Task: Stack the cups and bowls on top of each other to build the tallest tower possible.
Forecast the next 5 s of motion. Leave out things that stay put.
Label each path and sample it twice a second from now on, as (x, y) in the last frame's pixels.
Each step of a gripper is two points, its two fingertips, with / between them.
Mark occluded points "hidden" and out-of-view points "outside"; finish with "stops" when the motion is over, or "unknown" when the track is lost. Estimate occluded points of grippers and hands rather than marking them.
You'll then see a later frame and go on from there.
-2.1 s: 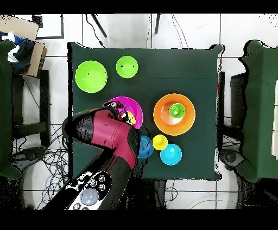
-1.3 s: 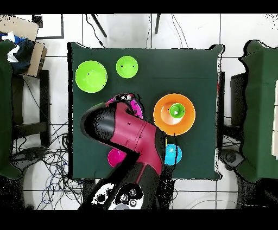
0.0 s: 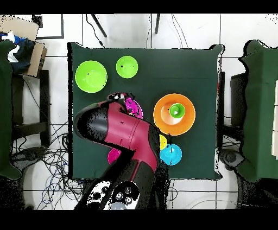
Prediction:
gripper: (131, 97)/(134, 106) (130, 94)/(133, 103) (125, 86)/(129, 96) (116, 84)/(120, 94) (112, 80)/(116, 89) (115, 78)/(119, 87) (117, 77)/(121, 86) (117, 75)/(121, 84) (117, 74)/(121, 83) (117, 74)/(121, 83) (120, 76)/(123, 85)

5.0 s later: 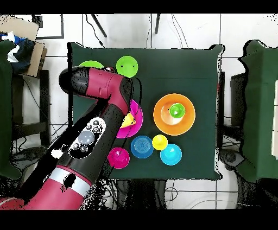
gripper: (120, 76)/(123, 84) (122, 77)/(125, 86) (121, 77)/(124, 86) (122, 77)/(125, 85) (122, 77)/(126, 86) (123, 73)/(126, 82) (131, 57)/(134, 67) (135, 49)/(138, 58) (121, 54)/(125, 63) (111, 58)/(114, 67) (116, 64)/(119, 74)

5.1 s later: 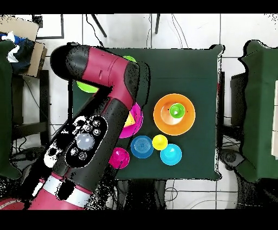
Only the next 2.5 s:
gripper: (119, 67)/(121, 77) (120, 69)/(123, 79) (120, 69)/(123, 79) (122, 68)/(124, 78) (126, 64)/(129, 74) (128, 64)/(131, 74)

